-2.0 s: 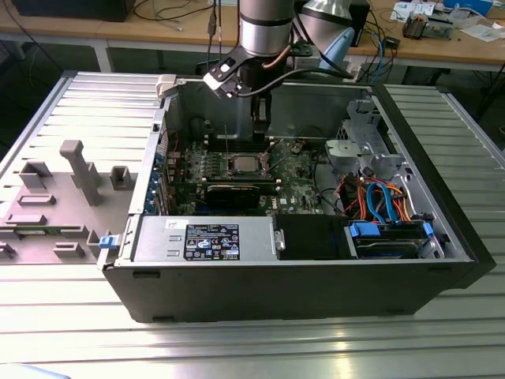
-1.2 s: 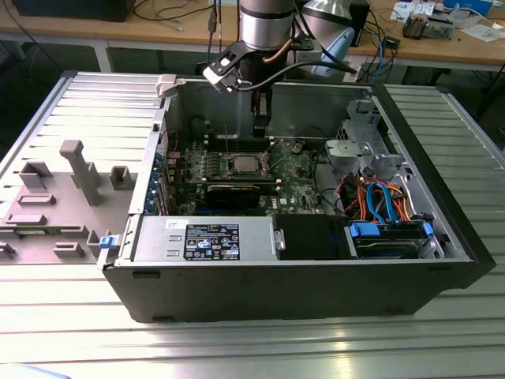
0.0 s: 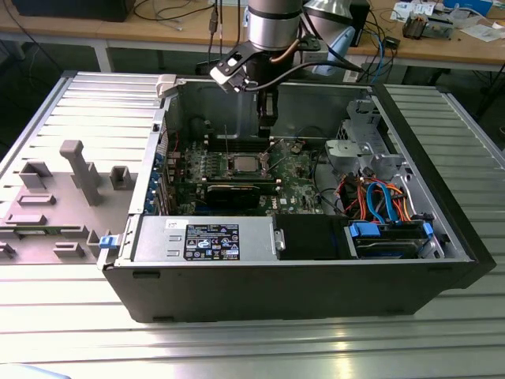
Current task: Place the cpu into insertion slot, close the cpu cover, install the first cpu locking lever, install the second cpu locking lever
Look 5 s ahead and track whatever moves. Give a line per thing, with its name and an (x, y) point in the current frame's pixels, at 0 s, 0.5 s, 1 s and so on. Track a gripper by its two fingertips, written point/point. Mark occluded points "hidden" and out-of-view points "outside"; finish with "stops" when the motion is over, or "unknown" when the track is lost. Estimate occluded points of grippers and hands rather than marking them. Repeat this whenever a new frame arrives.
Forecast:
gripper: (264, 140)/(264, 140) (267, 140)/(267, 140) (269, 140)/(269, 140) (272, 140)/(272, 140) (274, 140)/(274, 140) (275, 141)/(275, 140) (276, 141)/(276, 140) (279, 141)/(279, 141) (282, 141)/(282, 141) (285, 141)/(285, 141) (287, 141)/(287, 141)

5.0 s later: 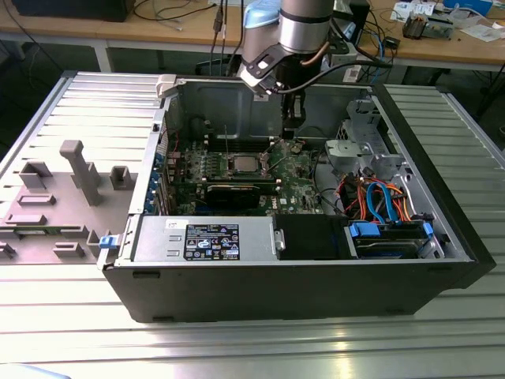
gripper: (287, 141)/(287, 141) (292, 142)/(292, 142) (294, 145)/(294, 145) (296, 147)/(296, 147) (296, 149)/(296, 149) stops

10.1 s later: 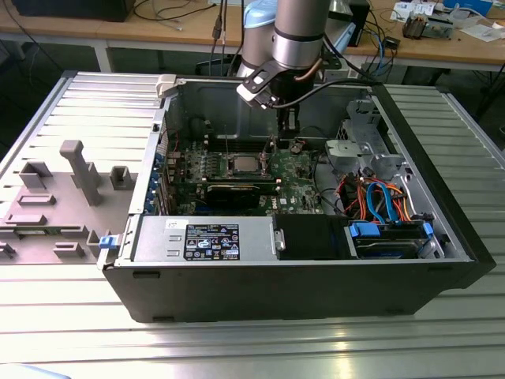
metal CPU socket cover: (268, 152) (268, 152) (267, 152) (267, 152) (267, 152) (262, 155) (255, 159) (249, 162) stops

